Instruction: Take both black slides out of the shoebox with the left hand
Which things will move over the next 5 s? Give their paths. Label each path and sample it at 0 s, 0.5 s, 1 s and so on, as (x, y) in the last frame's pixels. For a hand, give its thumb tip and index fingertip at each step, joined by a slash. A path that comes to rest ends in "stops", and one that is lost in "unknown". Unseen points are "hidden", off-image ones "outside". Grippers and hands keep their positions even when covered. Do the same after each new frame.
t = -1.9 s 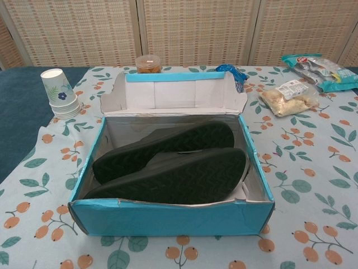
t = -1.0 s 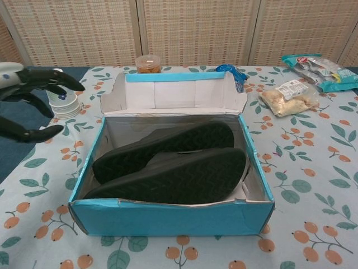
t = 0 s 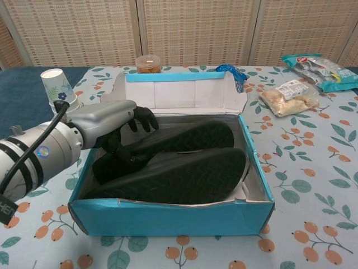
black slide sandal: (163, 149) (161, 145) (160, 135) (132, 98) (54, 65) (3, 75) (2, 116) (4, 136) (8, 145) (15, 149) (19, 164)
black slide sandal: (171, 180) (167, 179) (168, 180) (164, 175) (160, 170) stops
left robot hand: (149, 158)/(157, 129) (146, 156)/(147, 127) (144, 141)/(144, 116) (114, 104)/(114, 75) outside outside outside outside outside outside outside

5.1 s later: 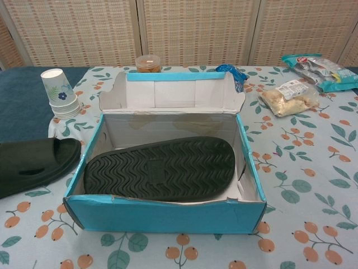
black slide sandal: (160, 170) (160, 170) (160, 170) (160, 170) (155, 187) (141, 203) (144, 196) (149, 159) (121, 104) (36, 59) (7, 67)
turquoise shoebox: (167, 155) (167, 155) (167, 155) (167, 155) (161, 169) (147, 190) (151, 191) (162, 185) (169, 185) stops
left robot hand: outside (44, 157)/(89, 91) (112, 160)/(146, 106) (145, 171)/(170, 126) (143, 188)/(167, 158) (141, 189)/(156, 172) (148, 178)/(162, 163) (149, 142)/(163, 123) (116, 87)/(129, 63) (39, 43)/(49, 17) outside

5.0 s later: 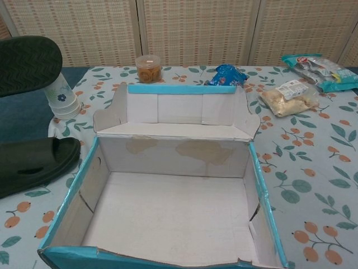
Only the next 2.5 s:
black slide sandal: (6, 67) (6, 86) (13, 113) (12, 91) (9, 104) (11, 114)
stack of paper cups: (60, 95) (60, 101) (66, 117) (66, 107) (65, 105) (65, 99)
left robot hand: outside outside (0, 115)/(7, 94) (0, 91)/(7, 70) (0, 106)/(3, 86) (0, 119)/(8, 97)

